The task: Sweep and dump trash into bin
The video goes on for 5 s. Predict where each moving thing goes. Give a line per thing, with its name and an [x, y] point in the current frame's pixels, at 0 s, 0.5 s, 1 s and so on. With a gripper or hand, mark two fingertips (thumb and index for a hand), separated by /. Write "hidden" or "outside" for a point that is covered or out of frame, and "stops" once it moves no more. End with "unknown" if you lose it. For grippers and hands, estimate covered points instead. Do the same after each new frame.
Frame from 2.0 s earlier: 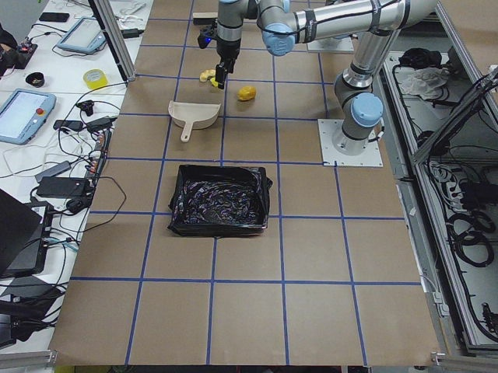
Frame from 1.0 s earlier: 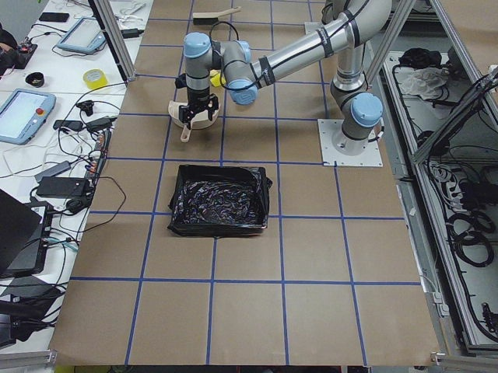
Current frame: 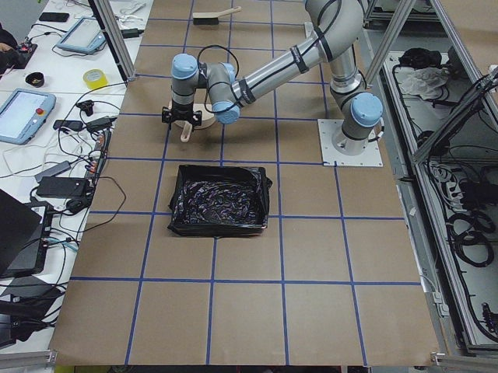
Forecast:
beige dustpan: [194, 117] [194, 117] [194, 116] [190, 114] [187, 112] [186, 110] [188, 108] [189, 106] [192, 108] [196, 109] [198, 110]
beige hand brush with black bristles: [212, 16] [212, 16] [212, 16] [212, 16] [212, 16] [212, 16] [211, 15] [210, 14] [212, 28] [214, 41] [218, 53]
robot's left gripper: [172, 129]/[192, 130] [176, 132]/[196, 133] [179, 136]/[197, 136] [182, 138]/[195, 137] [184, 135]/[192, 135] [185, 126]/[193, 126] [186, 122]/[194, 123] [183, 123]/[191, 125] [187, 128]/[195, 129] [189, 128]/[197, 129] [191, 129]/[199, 130]
robot's right gripper: outside outside outside [232, 13]/[229, 4] [231, 17]/[230, 9] [231, 18]/[230, 12] [232, 17]/[231, 14] [230, 16]/[229, 13] [225, 26]/[225, 23] [229, 45]/[230, 42] [239, 60]/[241, 57]

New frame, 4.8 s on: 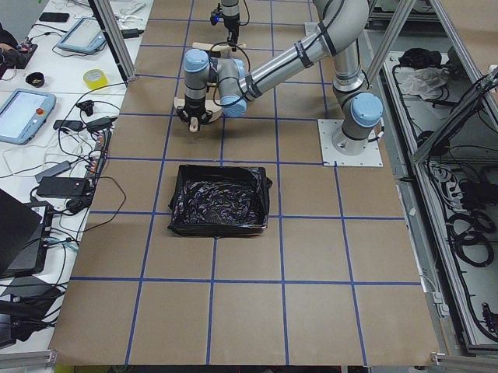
beige hand brush with black bristles: [215, 49] [222, 58] [229, 66] [227, 73] [220, 79] [214, 85] [212, 92] [215, 83] [228, 73] [241, 63] [251, 61]
yellow sponge piece: hidden hidden hidden [216, 86] [211, 93] [208, 99] hidden hidden hidden hidden hidden
robot's right gripper: [234, 54]/[235, 51] [244, 65]/[245, 62] [249, 72]/[250, 69] [245, 75]/[247, 72] [239, 84]/[241, 82] [234, 96]/[236, 94] [232, 102]/[234, 100] [236, 92]/[239, 90] [246, 71]/[248, 68] [264, 62]/[266, 58] [273, 68]/[274, 65]

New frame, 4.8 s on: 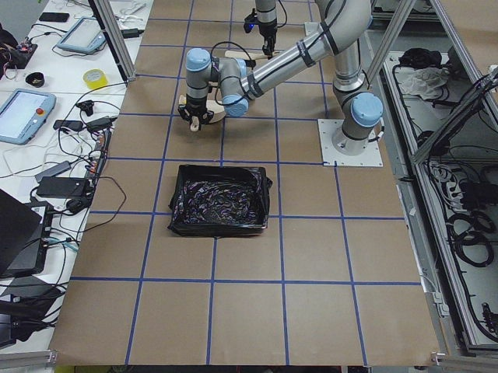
beige dustpan: [202, 110] [203, 110] [205, 111] [206, 111] [206, 111] [206, 111] [207, 111] [207, 111] [216, 112] [219, 114] [216, 117]
beige hand brush with black bristles: [247, 58] [255, 65] [262, 72] [269, 79] [270, 80] [271, 80] [269, 86] [266, 93] [255, 95] [248, 88] [245, 73]
pale curved pastry: [191, 100] hidden hidden hidden hidden hidden hidden hidden [211, 103] [209, 104] [206, 107]
robot's left gripper: [192, 128]/[200, 129] [194, 128]/[201, 130] [196, 129]/[203, 131] [196, 129]/[203, 131] [196, 129]/[203, 131] [196, 130]/[203, 131] [196, 130]/[203, 131] [196, 130]/[204, 131] [207, 134]/[214, 136] stops
robot's right gripper: [271, 63]/[272, 59] [276, 74]/[278, 70] [282, 80]/[283, 77] [285, 88]/[286, 85] [285, 89]/[286, 85] [286, 89]/[288, 86] [289, 92]/[291, 89] [284, 100]/[287, 97] [274, 103]/[277, 100] [265, 103]/[268, 101] [269, 91]/[272, 88]

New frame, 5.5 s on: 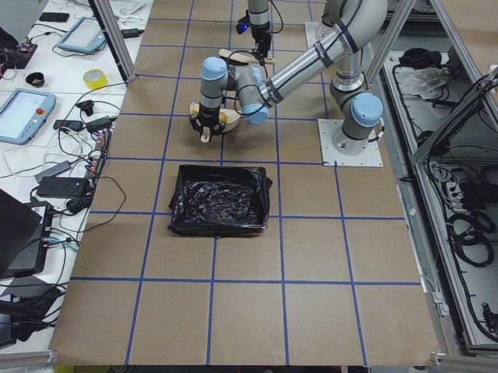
beige dustpan: [213, 120] [209, 119] [207, 127] [209, 147] [212, 170] [216, 188] [220, 191] [223, 194] [225, 194] [221, 183] [212, 158]
beige hand brush with black bristles: [242, 59] [219, 33] [208, 7] [207, 4] [208, 9] [209, 13] [210, 15] stops
yellow sponge piece: hidden [196, 114] [193, 123] [194, 143] [197, 166] [200, 184] [205, 188] [209, 193] [210, 192] [209, 189] [211, 198]
pale curved pastry: [203, 110] [198, 110] [193, 119] [193, 141] [194, 165] [196, 185] [201, 189] [206, 193] [210, 191] [210, 184] [211, 185]
orange-yellow oval bread roll: [219, 117] [215, 117] [214, 125] hidden hidden hidden hidden hidden [236, 186] hidden hidden
robot's left gripper: [202, 139]/[210, 141] [199, 141]/[207, 143] [200, 152]/[210, 153] [209, 181]/[219, 181] [217, 204]/[227, 202] [223, 219]/[234, 216] [236, 228]/[247, 225] [237, 225]/[248, 222] [227, 204]/[239, 202] [225, 195]/[237, 193] [211, 177]/[223, 177]
robot's right gripper: [263, 69]/[266, 66] [239, 40]/[241, 37] [226, 11]/[227, 8] [228, 3]/[229, 0] [228, 14]/[229, 12] [228, 18]/[228, 15] [228, 20]/[229, 17] [229, 21]/[229, 18] [228, 22]/[229, 18] [227, 13]/[229, 4] outside

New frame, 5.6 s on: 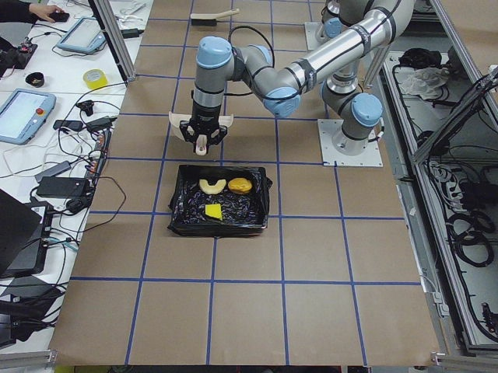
beige dustpan: [201, 128] [194, 100] [192, 91] [193, 96] [193, 100] [193, 104] [193, 107] [192, 109] [193, 109] [195, 113] [195, 115]
person's hand: [54, 21]/[64, 12] [43, 19]/[59, 12] [38, 19]/[57, 12] [38, 20]/[57, 12] [38, 21]/[57, 12] [39, 21]/[55, 12] [41, 18]/[51, 12] stops
robot's left gripper: [196, 152]/[206, 153] [190, 128]/[199, 128] [190, 115]/[199, 116] [185, 124]/[194, 125] [187, 128]/[195, 129] [186, 130]/[194, 131] [185, 133]/[193, 135] [184, 135]/[192, 136] [185, 133]/[193, 134] [185, 133]/[200, 135] [180, 125]/[197, 128]
robot's right gripper: outside [240, 0]/outside [240, 2]/outside [239, 2]/outside [238, 2]/outside stops

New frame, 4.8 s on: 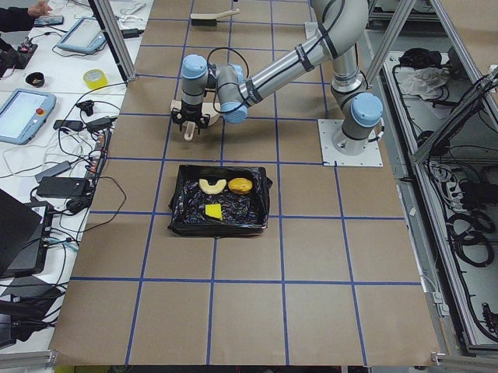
person's hand: [43, 16]/[51, 10] [37, 20]/[47, 14] [37, 21]/[47, 14] [37, 22]/[48, 13] [37, 23]/[49, 13] [44, 23]/[56, 15] [50, 23]/[63, 17] [54, 23]/[68, 18] [51, 23]/[65, 16] [47, 23]/[62, 15] [45, 23]/[60, 15]
robot's left gripper: [182, 130]/[198, 133] [178, 116]/[196, 119] [185, 119]/[205, 121] [188, 123]/[209, 124] [187, 124]/[211, 124] [186, 121]/[211, 120] [190, 107]/[209, 98] [200, 88]/[210, 74] [219, 78]/[222, 62] [233, 68]/[233, 53] [235, 65]/[235, 50]

